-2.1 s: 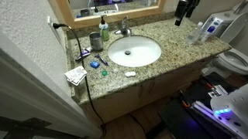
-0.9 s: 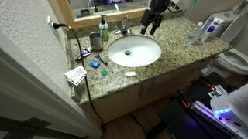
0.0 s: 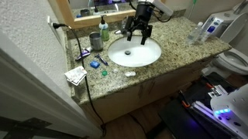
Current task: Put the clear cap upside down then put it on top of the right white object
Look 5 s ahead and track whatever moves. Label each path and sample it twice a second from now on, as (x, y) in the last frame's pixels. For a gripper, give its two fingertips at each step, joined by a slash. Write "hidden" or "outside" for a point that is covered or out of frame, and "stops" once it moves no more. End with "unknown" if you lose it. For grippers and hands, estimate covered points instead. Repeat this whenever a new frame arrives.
gripper: (142, 44)/(130, 41) (139, 49)/(124, 45) (134, 60)/(118, 55) (134, 62)/(119, 58) (130, 66)/(116, 61) (128, 69)/(114, 65) (126, 68)/(113, 64) (127, 71)/(113, 67) (124, 73)/(111, 69) (122, 73)/(111, 69) (119, 72)/(114, 71)

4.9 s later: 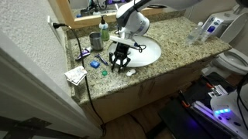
clear cap: (115, 71) (116, 70) (122, 61) (126, 55) hidden hidden hidden hidden hidden hidden (111, 72)
gripper: (119, 73)/(113, 71) (118, 72)/(114, 71) (124, 66)/(119, 65) (131, 55)/(125, 55) (136, 60)/(131, 60) (135, 58)/(130, 59) (125, 62)/(120, 63) (122, 66)/(117, 68) (120, 68)/(115, 70) (119, 71)/(115, 74) (116, 72)/(112, 74)

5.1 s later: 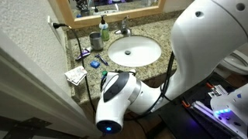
gripper: (116, 72)/(112, 75) (115, 72)/(111, 75) (112, 72)/(107, 75) (115, 76)/(110, 78) (116, 77)/(111, 78) (116, 77)/(110, 78) (117, 77)/(105, 81) (123, 81)/(109, 85) (126, 73)/(111, 75) (123, 75)/(107, 76) (118, 73)/(101, 72)

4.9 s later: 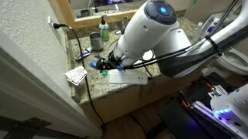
gripper: (118, 73)/(101, 72) (117, 73)/(101, 67) (119, 75)/(105, 70) (122, 74)/(107, 70) (119, 77)/(105, 72) (120, 79)/(106, 74) (121, 78)/(106, 74) (121, 78)/(107, 73) (123, 80)/(110, 76) stops

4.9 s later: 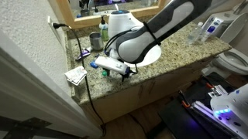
clear cap: (111, 76) (111, 76) (111, 76) (111, 76) (111, 76) (111, 76) (112, 77) (113, 78) (118, 79) (126, 77) (130, 76)
gripper: (122, 80)/(109, 76) (121, 80)/(108, 75) (122, 79)/(109, 74) (122, 79)/(109, 74) (120, 79)/(107, 74) (119, 79)/(106, 75) (115, 78)/(110, 76) (115, 78)/(110, 76) (120, 80)/(116, 78) (129, 79)/(124, 76) (133, 77)/(128, 74)

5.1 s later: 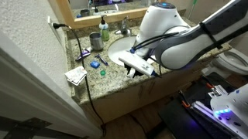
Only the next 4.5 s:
clear cap: (131, 75) (132, 71) stops
gripper: (133, 76)/(128, 73) (134, 70)/(130, 67) (135, 71)/(131, 68) (135, 72)/(131, 69) stops

